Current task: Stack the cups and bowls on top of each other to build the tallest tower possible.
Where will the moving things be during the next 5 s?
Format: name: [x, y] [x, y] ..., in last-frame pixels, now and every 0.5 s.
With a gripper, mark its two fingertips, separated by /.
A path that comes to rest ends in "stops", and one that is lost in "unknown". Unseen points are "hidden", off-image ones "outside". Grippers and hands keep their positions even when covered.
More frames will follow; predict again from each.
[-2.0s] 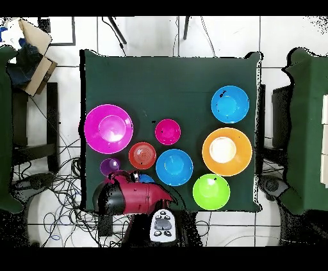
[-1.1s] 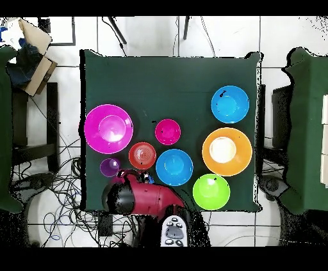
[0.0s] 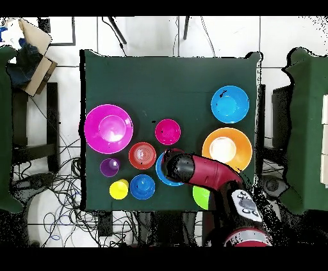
gripper: [174, 153]/[184, 156] [179, 144]/[188, 146] [187, 134]/[196, 136] [195, 127]/[204, 128] [202, 125]/[211, 126] [206, 124]/[215, 124] [206, 120]/[215, 119] [205, 117]/[214, 117] [210, 116]/[220, 116] [220, 111]/[231, 111] [218, 110]/[229, 109]

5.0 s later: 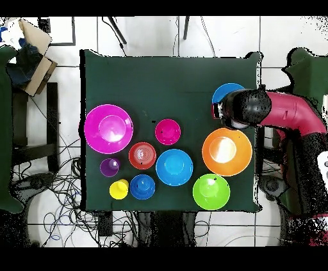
gripper: [218, 110]/[229, 109] [209, 106]/[219, 105] [200, 106]/[210, 103] [197, 107]/[207, 103] [198, 106]/[207, 102] [202, 106]/[211, 103] [209, 102]/[219, 98] [214, 102]/[224, 98] [214, 102]/[224, 99] [212, 103]/[222, 100] [213, 105]/[223, 102]

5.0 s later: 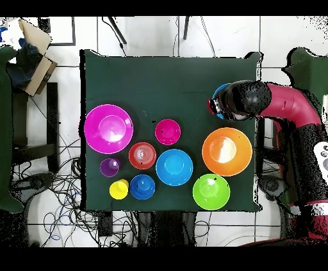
light blue bowl: [231, 102] [231, 102] [231, 102] [231, 102] [231, 102] [231, 102] [231, 102] [230, 102] [224, 104] stops
gripper: [213, 105]/[223, 102] [210, 109]/[219, 106] [208, 109]/[217, 106] [208, 103]/[218, 100] [209, 103]/[218, 100] [215, 101]/[224, 98] [220, 102]/[230, 100] [216, 108]/[225, 105] [211, 113]/[220, 110] [211, 113]/[220, 109] [212, 111]/[221, 108]

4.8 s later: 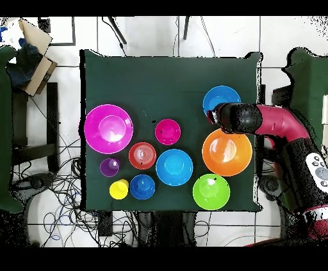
gripper: [212, 112]/[221, 108] [212, 112]/[221, 108] [211, 112]/[220, 109] [207, 112]/[216, 108] [201, 115]/[210, 111] [200, 115]/[209, 111] [199, 116]/[207, 112] [197, 115]/[206, 111] [198, 116]/[206, 112] [199, 117]/[208, 113] [201, 116]/[210, 113]

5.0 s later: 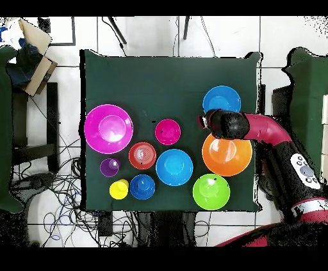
light blue bowl: [222, 104] [222, 104] [223, 104] [224, 103] [227, 102] [231, 104] [226, 106] [222, 109] [217, 121] [212, 134] [210, 147]
gripper: [201, 116]/[210, 113] [202, 116]/[210, 113] [205, 114]/[208, 113] [208, 112]/[209, 112] [212, 110]/[212, 110] [214, 110]/[214, 110] [209, 111]/[209, 111] [203, 118]/[203, 118] [197, 129]/[197, 129] [191, 141]/[191, 141] [188, 152]/[188, 152]

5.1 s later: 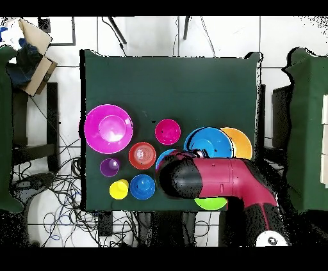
light blue bowl: [210, 150] [206, 152] [193, 152] [189, 159] [189, 163] [188, 165] [187, 168] [183, 168] [178, 172] [178, 173] [181, 173]
gripper: [188, 154]/[188, 154] [183, 152]/[183, 152] [171, 151]/[171, 151] [168, 157]/[168, 157] [170, 161]/[170, 161] [169, 164]/[169, 164] [167, 167]/[167, 167] [164, 169]/[164, 169] [159, 173]/[159, 173] [160, 173]/[160, 173] [164, 173]/[164, 173]

